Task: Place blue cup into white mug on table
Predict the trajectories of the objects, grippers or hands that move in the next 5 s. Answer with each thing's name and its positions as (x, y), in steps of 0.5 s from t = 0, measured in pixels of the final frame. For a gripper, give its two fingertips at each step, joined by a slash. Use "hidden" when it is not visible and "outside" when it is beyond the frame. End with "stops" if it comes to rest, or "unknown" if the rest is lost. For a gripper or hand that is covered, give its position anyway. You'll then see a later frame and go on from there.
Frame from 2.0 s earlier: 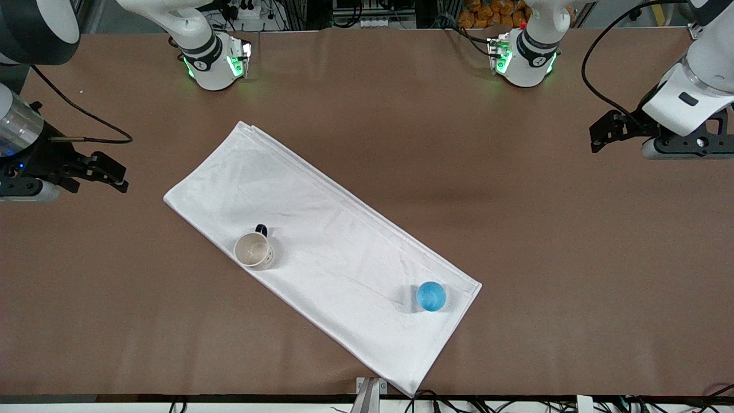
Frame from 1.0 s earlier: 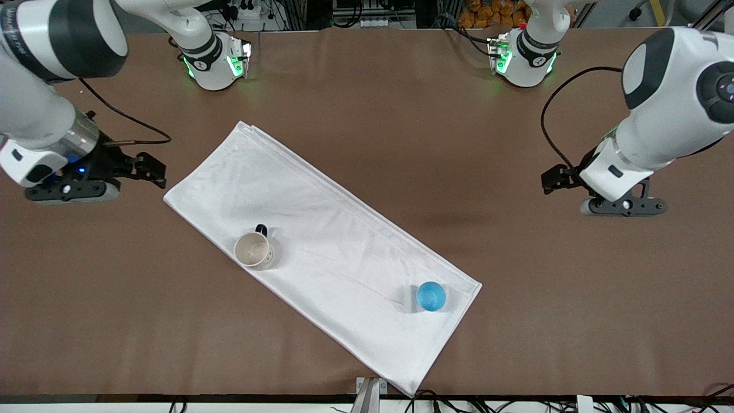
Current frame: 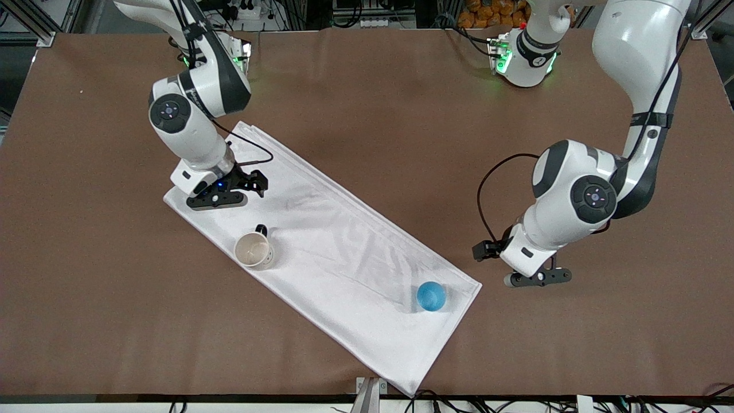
white mug with black handle: (255, 249) (255, 249) (255, 249) (252, 250) (262, 255) (322, 229) (384, 186) (399, 180) (407, 180) stops
blue cup: (431, 296) (431, 296) (431, 296) (431, 296) (431, 296) (435, 293) (438, 290) (450, 272) (454, 248) (453, 220) (437, 198)
robot's left gripper: (479, 259)/(514, 255) (462, 276)/(495, 273) (439, 279)/(470, 276) (442, 288)/(472, 284) (436, 290)/(465, 286) (438, 292)/(449, 288) (444, 291)/(445, 291) (461, 276)/(462, 275) (467, 245)/(469, 245) (469, 217)/(471, 216) (449, 195)/(451, 195)
robot's right gripper: (227, 198)/(260, 195) (239, 210)/(270, 208) (243, 225)/(268, 224) (246, 234)/(256, 234) (260, 235)/(266, 236) (322, 207)/(329, 208) (382, 166)/(389, 166) (400, 157)/(407, 157) (403, 163)/(411, 163) (398, 153)/(427, 153) (372, 112)/(409, 111)

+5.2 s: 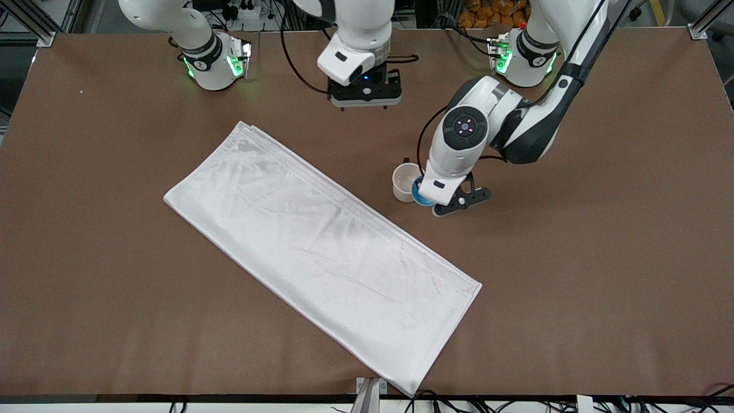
blue cup: (425, 192) hidden (405, 187) stops
robot's left gripper: (437, 188)/(439, 188) (416, 177)/(417, 177) (414, 185)/(415, 184) (414, 194)/(429, 188) (412, 201)/(442, 190) (508, 228)/(543, 223) (576, 216)/(614, 214) (591, 197)/(632, 195) (623, 150)/(669, 148) (622, 139)/(671, 137) (635, 136)/(687, 137)
robot's right gripper: (344, 107)/(383, 106) (241, 124)/(287, 124) (142, 160)/(190, 161) (64, 180)/(113, 182) (55, 183)/(103, 185) (55, 184)/(103, 187) (52, 181)/(100, 183) (41, 166)/(91, 167) (36, 151)/(87, 151) stops

